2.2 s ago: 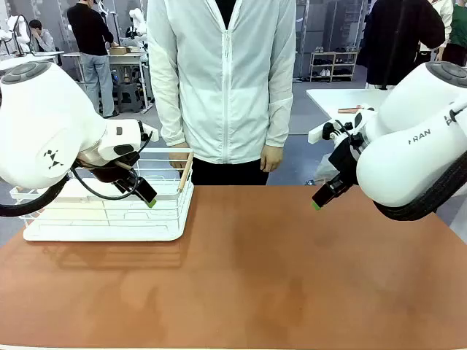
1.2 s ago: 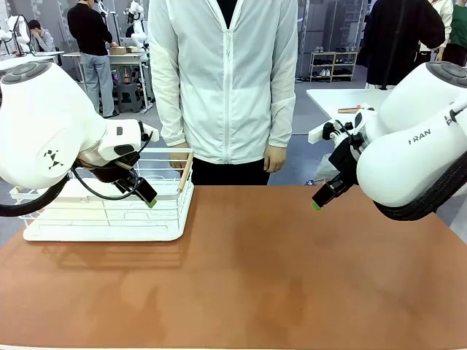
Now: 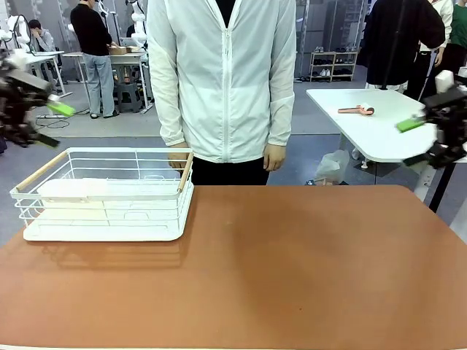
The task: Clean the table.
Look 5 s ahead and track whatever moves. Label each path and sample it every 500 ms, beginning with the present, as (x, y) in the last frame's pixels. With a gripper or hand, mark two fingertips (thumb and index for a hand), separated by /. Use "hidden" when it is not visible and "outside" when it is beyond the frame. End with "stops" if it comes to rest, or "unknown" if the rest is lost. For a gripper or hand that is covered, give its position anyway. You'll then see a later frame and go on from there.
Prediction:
pink-handled lint roller: (358, 110) (358, 110) (358, 110) (358, 110) (358, 110) (358, 110) (351, 105) (308, 96) (272, 108) (278, 132) (361, 145)
hand on the left: (184, 165)/(180, 171) (182, 166)/(179, 172) (181, 168)/(177, 174) (182, 171)/(177, 177) (211, 174)/(206, 179) (253, 160)/(248, 165) (292, 130)/(288, 136) (291, 106)/(288, 113) (252, 111)/(253, 119) (209, 133)/(211, 141) (189, 163)/(186, 170)
hand on the right: (264, 167)/(268, 171) (262, 167)/(265, 171) (259, 165)/(263, 169) (262, 155)/(265, 159) (311, 114)/(318, 117) (342, 108)/(350, 110) (349, 100)/(355, 102) (312, 90)/(310, 95) (278, 103)/(271, 111) (284, 126)/(277, 137) (369, 137)/(360, 151)
robot's left gripper: (69, 118)/(57, 146) outside outside outside stops
robot's right gripper: (405, 165)/(400, 131) outside outside outside stops

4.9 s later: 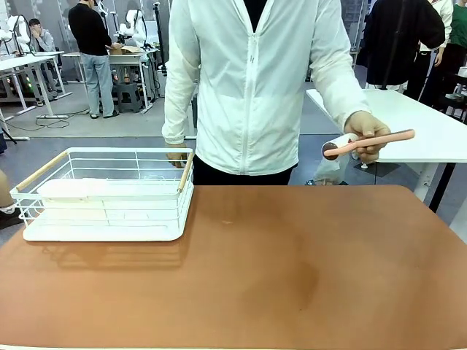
pink-handled lint roller: (360, 144) (360, 144) (354, 142) (347, 140) (346, 137) (346, 136) stops
hand on the left: (184, 162)/(180, 168) (198, 167)/(195, 174) (197, 169)/(193, 175) (194, 168)/(187, 174) (191, 169)/(185, 175) (189, 169)/(183, 175) stops
hand on the right: (369, 135)/(360, 149) (369, 136)/(359, 149) (362, 134)/(352, 147) (355, 132)/(345, 145) (355, 129)/(345, 142) (355, 127)/(344, 141) (353, 128)/(343, 141) (351, 129)/(341, 142) (350, 129)/(341, 142) (350, 128)/(341, 142) (338, 135)/(337, 152)
robot's right gripper: outside outside outside (426, 136)/(414, 91) (393, 135)/(381, 93) (381, 142)/(369, 102) (373, 147)/(361, 108) (365, 146)/(356, 116) (360, 137)/(356, 123) (358, 135)/(356, 126) (359, 135)/(356, 127)

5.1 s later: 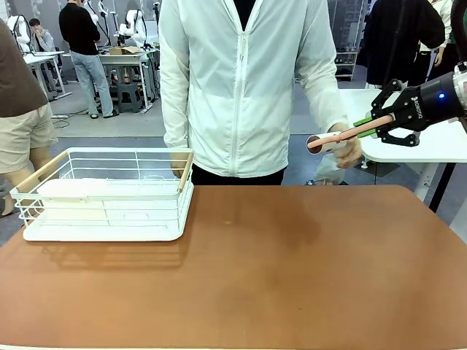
white wire dish rack: (106, 195) (106, 195) (106, 195) (106, 195) (118, 182) (150, 151) (202, 136) (233, 140) (242, 135) (223, 124) (230, 119)
pink-handled lint roller: (342, 136) (342, 136) (342, 136) (342, 136) (342, 136) (342, 136) (342, 136) (342, 136) (342, 136) (329, 135) (281, 146)
hand on the left: (186, 171)/(182, 176) (183, 171)/(179, 177) (180, 172)/(176, 178) (117, 173)/(102, 177) (88, 158)/(69, 164) (111, 120)/(101, 130) (151, 106)/(144, 118) (173, 115)/(166, 130) (180, 117)/(175, 136) (168, 113)/(165, 130) (175, 108)/(171, 125)
hand on the right: (336, 136)/(336, 155) (306, 156)/(306, 169) (276, 176)/(277, 183) (222, 175)/(225, 193) (204, 163)/(207, 190) (238, 136)/(240, 164) (280, 120)/(286, 143) (297, 120)/(304, 138) (297, 117)/(303, 133) (273, 108)/(274, 126) (277, 103)/(274, 119)
robot's right gripper: (359, 136)/(356, 127) (359, 136)/(356, 127) (359, 136)/(356, 127) (359, 136)/(356, 127) (359, 136)/(356, 127) (359, 136)/(356, 127) (359, 136)/(356, 127) (359, 136)/(356, 127) (359, 136)/(356, 127) (348, 132)/(345, 123) (294, 140)/(290, 133)

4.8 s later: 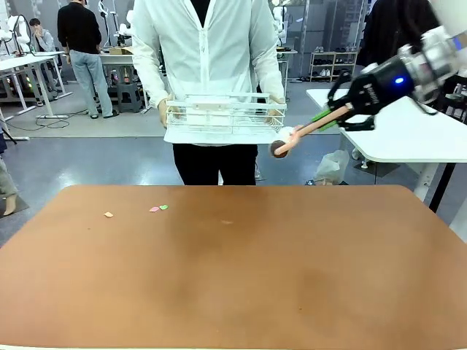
white wire dish rack: (225, 120) (235, 120) (243, 125) (244, 126) (244, 128) (244, 128) stops
pink-handled lint roller: (302, 133) (265, 157) (251, 169) (239, 172) (215, 182) (208, 192) (201, 202) (187, 206) (172, 204) (157, 197) (149, 187)
green paper scrap: (163, 207) (163, 207) (163, 207) (163, 207) (163, 207) (163, 207) (163, 207) (166, 203) (163, 196) (153, 188) (146, 177)
hand on the left: (169, 108)/(166, 125) (182, 110)/(178, 128) (192, 117)/(186, 136) (191, 117)/(186, 136) (190, 118)/(186, 137) stops
hand on the right: (271, 104)/(270, 121) (282, 104)/(279, 119) (287, 108)/(287, 122) (290, 108)/(290, 124) (290, 109)/(290, 125) (290, 110)/(290, 125) (290, 110)/(290, 126) stops
robot's right gripper: (318, 129)/(314, 122) (267, 162)/(263, 155) (264, 164)/(260, 157) (254, 166)/(249, 160) (227, 177)/(223, 171) (216, 189)/(212, 184) (213, 197)/(209, 192) (202, 202)/(198, 197) (181, 204)/(176, 199) (160, 202)/(155, 197) (160, 178)/(155, 173)

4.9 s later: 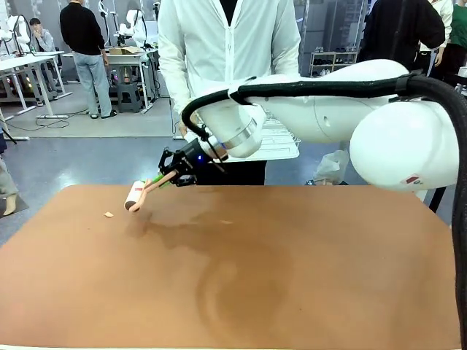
white wire dish rack: (244, 131) (244, 132) (244, 133) (243, 134) (240, 139) (236, 144) (236, 145) (236, 144) (238, 141) (240, 141) (230, 159)
pink-handled lint roller: (146, 192) (160, 168) (223, 156) (331, 162) (381, 168) (390, 173) stops
green paper scrap: (144, 182) (154, 159) hidden (359, 160) (365, 163) (373, 168) stops
hand on the left: (190, 120)/(186, 139) (190, 120)/(186, 139) (190, 121)/(186, 140) (190, 123)/(186, 141) (188, 126)/(183, 143) (185, 129)/(180, 144) (185, 129)/(180, 144) (185, 129)/(180, 144) (186, 127)/(180, 142) (187, 126)/(181, 141) (172, 136)/(164, 152)
hand on the right: (290, 111)/(287, 127) (289, 112)/(285, 127) (289, 112)/(285, 128) (288, 115)/(284, 130) (285, 121)/(281, 136) (282, 128)/(279, 142) (282, 128)/(278, 143) (282, 127)/(278, 142) (284, 125)/(279, 139) (293, 123)/(291, 138) (291, 136)/(294, 154)
robot's right gripper: (158, 186)/(153, 181) (172, 161)/(166, 156) (228, 145)/(221, 142) (345, 137)/(337, 137) (405, 159)/(396, 159) (401, 157)/(392, 157) stops

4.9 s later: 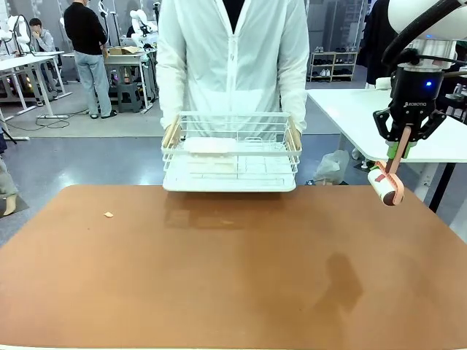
white wire dish rack: (231, 153) (226, 182) (227, 191) (228, 198) stops
pink-handled lint roller: (390, 173) (390, 173) (390, 173) (390, 173) (390, 173) (390, 173) (387, 172) (381, 169) (372, 161) (373, 160) (378, 174)
green paper scrap: (373, 168) (373, 168) (373, 168) (373, 168) (373, 168) (373, 168) (376, 171) (383, 177) (382, 175) (383, 174) (390, 188)
pink paper scrap: hidden hidden hidden hidden hidden hidden hidden hidden (384, 168) (387, 167) (394, 182)
hand on the left: (175, 131)/(167, 147) (158, 155)/(150, 174) (157, 162)/(148, 178) (164, 166)/(154, 180) (189, 164)/(185, 170) (194, 169)/(190, 175) (192, 173)/(189, 180) (186, 174)/(183, 180) stops
hand on the right: (290, 132)/(293, 149) (294, 151)/(301, 173) (300, 159)/(309, 179) (303, 166)/(312, 182) (300, 169)/(303, 178) (290, 172)/(292, 180) (280, 175)/(283, 182) (274, 175)/(276, 181) (268, 175)/(271, 181) stops
robot's right gripper: (402, 157)/(392, 157) (402, 157)/(392, 157) (402, 157)/(392, 157) (402, 157)/(392, 157) (402, 157)/(392, 157) (402, 157)/(392, 157) (402, 157)/(392, 157) (403, 154)/(393, 153) (378, 151)/(373, 148) (379, 148)/(377, 143) (383, 165)/(381, 160)

